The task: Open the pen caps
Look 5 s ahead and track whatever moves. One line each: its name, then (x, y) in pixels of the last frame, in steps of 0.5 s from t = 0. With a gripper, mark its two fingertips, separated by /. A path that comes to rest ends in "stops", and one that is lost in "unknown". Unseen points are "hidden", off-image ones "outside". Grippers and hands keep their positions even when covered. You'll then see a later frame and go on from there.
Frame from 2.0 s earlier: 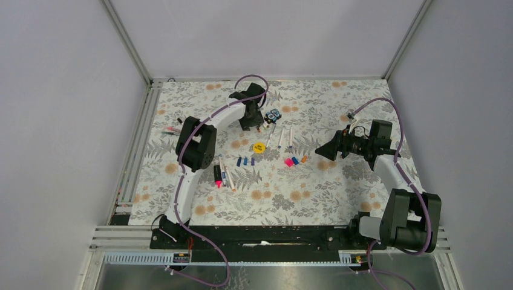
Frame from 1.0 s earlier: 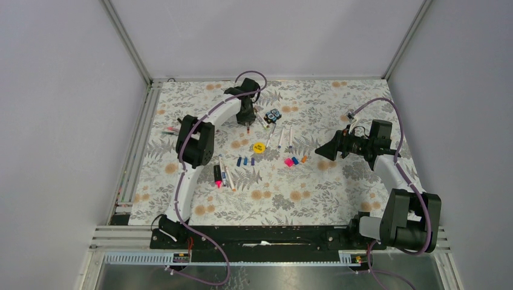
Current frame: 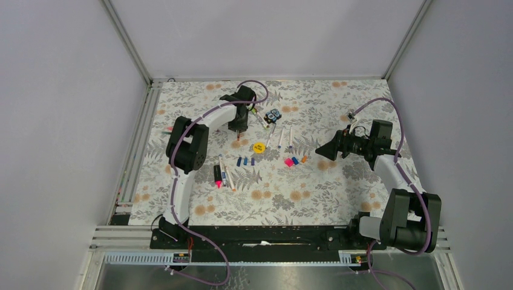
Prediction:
red-orange pen: (239, 129) (238, 128) (242, 126) (266, 125) (295, 132) (304, 136) (305, 137) (305, 145) (305, 152) stops
clear pen cap: hidden hidden hidden (266, 113) (295, 118) (304, 122) (305, 122) (304, 131) (303, 139) stops
robot's left gripper: (235, 131)/(240, 132) (238, 131)/(239, 132) (240, 122)/(241, 122) (266, 128)/(267, 128) (297, 136)/(298, 136) (305, 141)/(306, 141) (306, 139)/(307, 139) (284, 128)/(293, 131) (288, 125)/(298, 126) (298, 130)/(307, 130) (300, 132)/(308, 132)
robot's right gripper: (316, 150)/(325, 145) (316, 150)/(325, 145) (316, 151)/(323, 145) (310, 155)/(314, 147) (300, 154)/(302, 147) (300, 150)/(301, 148) (300, 149)/(300, 149) (301, 158)/(301, 158) (302, 165)/(302, 165) stops

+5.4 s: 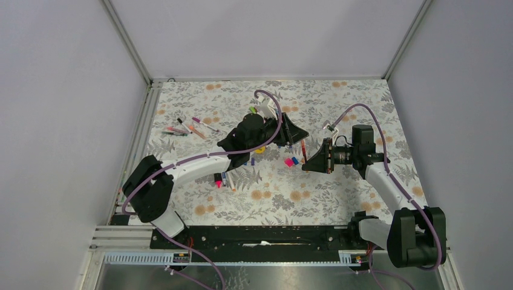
red-orange pen: (305, 155) (306, 156) (307, 157) (307, 155) (310, 156) (316, 159) (320, 161) (320, 161) (320, 161) (320, 161) (321, 155)
clear pen cap: (303, 141) (304, 142) (305, 140) (305, 129) (293, 127) (271, 131) (259, 140) hidden hidden hidden (259, 165)
robot's left gripper: (302, 133)/(308, 133) (306, 134)/(308, 134) (308, 135)/(310, 135) (308, 133)/(310, 133) (272, 70)/(273, 70) (260, 104)/(262, 104) (259, 145)/(261, 145) (262, 156)/(265, 156) (259, 161)/(263, 161) (257, 159)/(263, 159) (250, 142)/(259, 143)
robot's right gripper: (302, 167)/(302, 167) (302, 167)/(302, 166) (301, 165)/(302, 162) (301, 159)/(301, 159) (300, 166)/(300, 166) (308, 164)/(308, 164) (314, 163)/(315, 163) (315, 163)/(315, 163) (315, 163)/(315, 163) (315, 164)/(315, 163) (316, 158)/(316, 158)

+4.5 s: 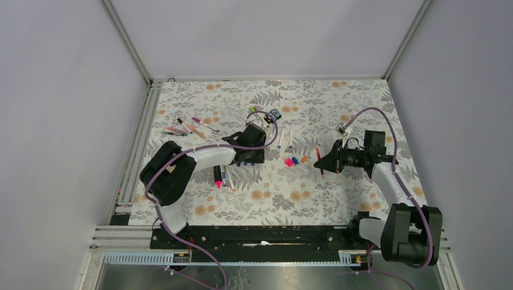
red-orange pen: (320, 161) (321, 155) (308, 142) (304, 138) stops
robot's left gripper: (257, 159)/(263, 159) (248, 141)/(258, 142) (218, 142)/(241, 143) (217, 146)/(240, 146) (222, 147)/(244, 146) (236, 147)/(254, 145) (248, 138)/(266, 131) (253, 131)/(261, 128) (252, 127)/(260, 124) stops
robot's right gripper: (315, 164)/(315, 163) (316, 158)/(317, 157) (304, 141)/(304, 141) (300, 139)/(300, 139) (299, 140)/(303, 141) (297, 137)/(309, 136) (311, 149)/(321, 142) stops

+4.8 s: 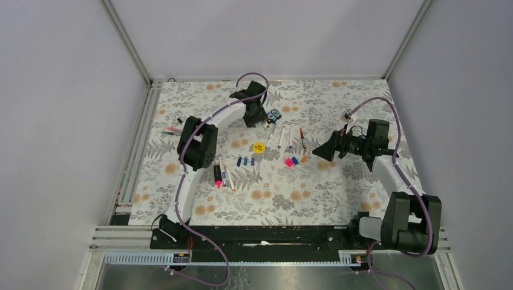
white marker with green tip: (260, 119) (254, 121) (248, 122) (239, 126) (234, 127) (234, 126) (243, 127) (254, 129) (272, 135) (292, 142) (296, 142)
green marker cap: hidden hidden hidden hidden hidden hidden hidden hidden (270, 115) (290, 122) (294, 122)
robot's left gripper: (254, 125)/(263, 121) (249, 127)/(255, 125) (246, 126)/(249, 126) (238, 131)/(240, 131) (232, 133)/(236, 133) (235, 130)/(236, 130) (231, 126)/(232, 126) (245, 122)/(245, 122) (276, 138)/(276, 138) (295, 144)/(295, 144) (302, 144)/(302, 144)
robot's right gripper: (313, 151)/(322, 145) (313, 151)/(322, 145) (313, 151)/(323, 145) (313, 151)/(323, 145) (313, 151)/(323, 145) (314, 150)/(324, 145) (314, 154)/(322, 147) (314, 157)/(321, 146) (312, 149)/(315, 138) (301, 155)/(301, 148) (296, 156)/(296, 153)

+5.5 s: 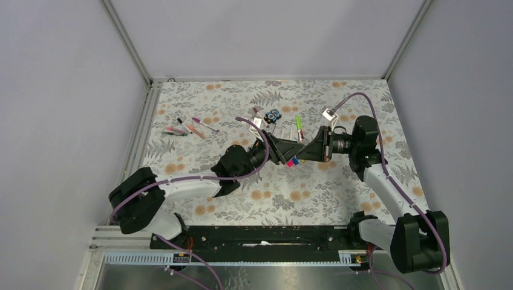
white marker with green tip: (301, 142) (301, 148) (301, 154) (299, 153) (298, 153) (304, 151) (315, 148) (321, 147) stops
green marker cap: (298, 122) (298, 130) (299, 136) (287, 110) (275, 84) hidden hidden hidden hidden hidden (262, 162)
robot's left gripper: (298, 142)/(303, 144) (278, 125)/(287, 128) (294, 132)/(301, 133) (302, 137)/(303, 137) (293, 113)/(294, 113) (273, 85)/(274, 85) (258, 133)/(260, 133) (260, 166)/(262, 166) (262, 163)/(264, 163) (259, 163)/(264, 163) (258, 163)/(268, 163)
robot's right gripper: (296, 155)/(296, 155) (297, 165)/(297, 165) (297, 165)/(297, 165) (297, 166)/(297, 166) (296, 170)/(296, 170) (301, 170)/(301, 169) (316, 162)/(316, 161) stops

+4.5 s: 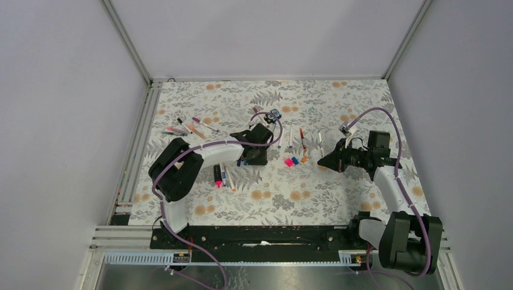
white marker with green tip: (321, 147) (323, 145) (320, 139) (314, 136) (310, 139) stops
robot's left gripper: (259, 163)/(264, 163) (257, 162)/(268, 162) (243, 147)/(264, 147) (228, 145)/(249, 144) (227, 145)/(248, 144) (226, 143)/(246, 141) (234, 138)/(250, 133) (245, 137)/(262, 128) (243, 127)/(257, 120) (249, 121)/(261, 115) (253, 119)/(262, 115)
robot's right gripper: (319, 161)/(319, 161) (320, 161)/(320, 161) (322, 152)/(322, 152) (314, 144)/(314, 144) (311, 145)/(312, 145) (309, 143)/(313, 144) (309, 145)/(317, 145) (316, 151)/(326, 148) stops

